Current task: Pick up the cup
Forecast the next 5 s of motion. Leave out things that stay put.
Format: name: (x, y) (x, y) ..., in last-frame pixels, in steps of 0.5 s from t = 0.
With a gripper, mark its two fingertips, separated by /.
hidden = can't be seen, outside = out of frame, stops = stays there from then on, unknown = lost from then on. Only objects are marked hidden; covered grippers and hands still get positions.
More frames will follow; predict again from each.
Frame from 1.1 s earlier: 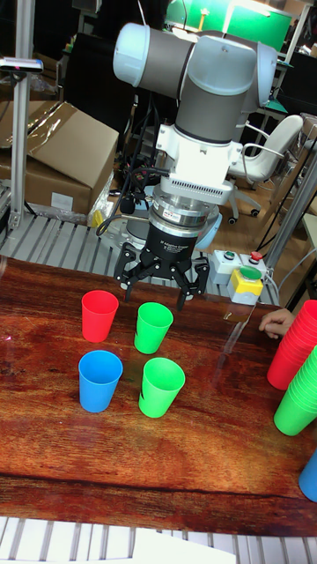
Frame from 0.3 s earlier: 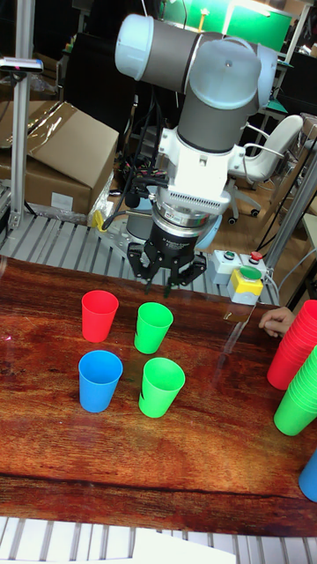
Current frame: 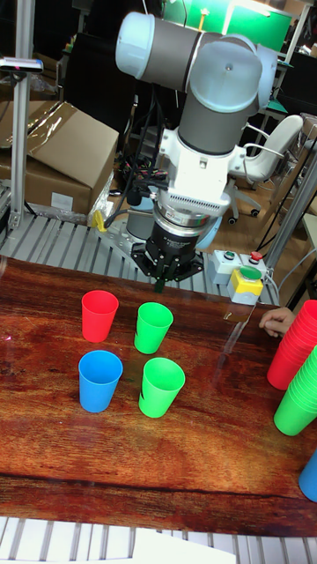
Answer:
black two-finger gripper: (157, 292)/(160, 292) (156, 293)/(160, 293) (154, 290)/(158, 291) (151, 276)/(155, 277) (150, 267)/(154, 268) (147, 268)/(152, 268) (145, 269)/(151, 269) (144, 275)/(157, 276) (145, 299)/(157, 299) (146, 317)/(157, 316) (143, 322)/(151, 321)

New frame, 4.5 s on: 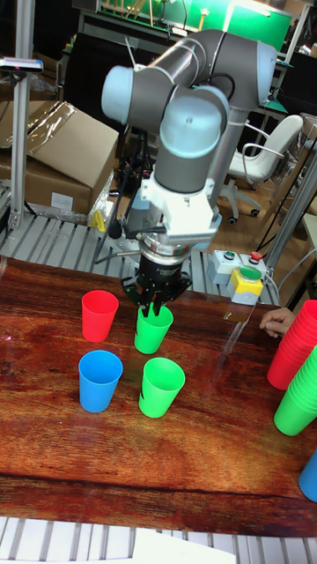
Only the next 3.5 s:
green plastic cup: (153, 327) (154, 329) (157, 326) (160, 306) (165, 289) (171, 275) (175, 267) (177, 266)
black two-finger gripper: (146, 317)/(157, 316) (143, 322)/(151, 321) (143, 321)/(147, 321) (147, 298)/(151, 298) (153, 280)/(157, 279) (159, 265)/(164, 264) (163, 255)/(168, 254) (165, 254)/(171, 253)

